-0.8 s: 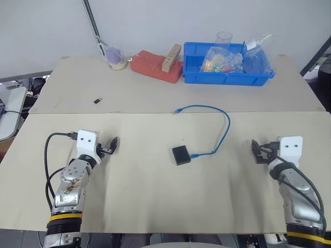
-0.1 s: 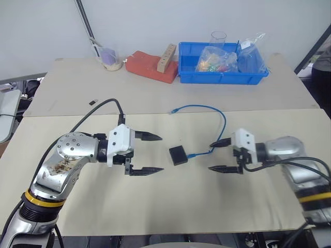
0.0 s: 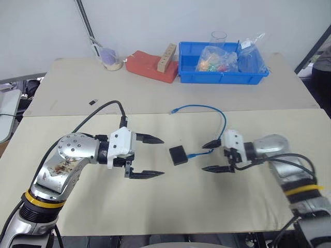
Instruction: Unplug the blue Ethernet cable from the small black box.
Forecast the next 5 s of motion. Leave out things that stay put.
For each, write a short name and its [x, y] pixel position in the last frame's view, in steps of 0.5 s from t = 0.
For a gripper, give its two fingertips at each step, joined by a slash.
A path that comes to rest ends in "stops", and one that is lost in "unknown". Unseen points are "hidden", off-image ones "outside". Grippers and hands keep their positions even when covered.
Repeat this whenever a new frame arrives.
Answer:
small black box: [178, 156] [177, 143] [175, 130] [171, 127] [171, 132] [171, 136] [172, 138] [172, 140] [174, 142] [162, 139] [163, 140]
blue Ethernet cable: [206, 129] [206, 124] [205, 118] [203, 117] [204, 120] [204, 122] [205, 123] [204, 126] [204, 128] [217, 134] [220, 133]
left gripper: [164, 142]/[165, 173] [159, 136]/[162, 158] [153, 130]/[160, 143] [159, 126]/[166, 135] [165, 130]/[170, 136] [168, 134]/[173, 138] [169, 136]/[173, 140] [170, 138]/[174, 142] [171, 140]/[175, 144] [160, 137]/[163, 142] [161, 138]/[165, 143]
right gripper: [202, 147]/[202, 168] [197, 138]/[197, 153] [192, 130]/[192, 137] [188, 128]/[188, 135] [187, 131]/[189, 144] [186, 133]/[186, 147] [183, 135]/[182, 147] [182, 141]/[182, 146] [183, 144]/[183, 147] [207, 158]/[207, 161] [208, 147]/[207, 163]

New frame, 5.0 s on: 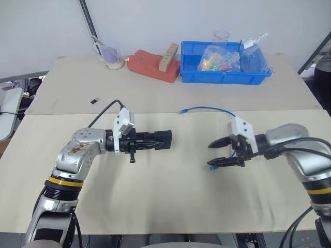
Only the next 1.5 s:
small black box: [163, 140] [163, 127] stops
left gripper: [161, 138]/[165, 143] [164, 123]/[169, 129] [151, 123]/[164, 136] [122, 117]/[134, 136]
right gripper: [208, 147]/[207, 163] [204, 123]/[195, 144] [208, 121]/[198, 141] [236, 120]/[223, 139]

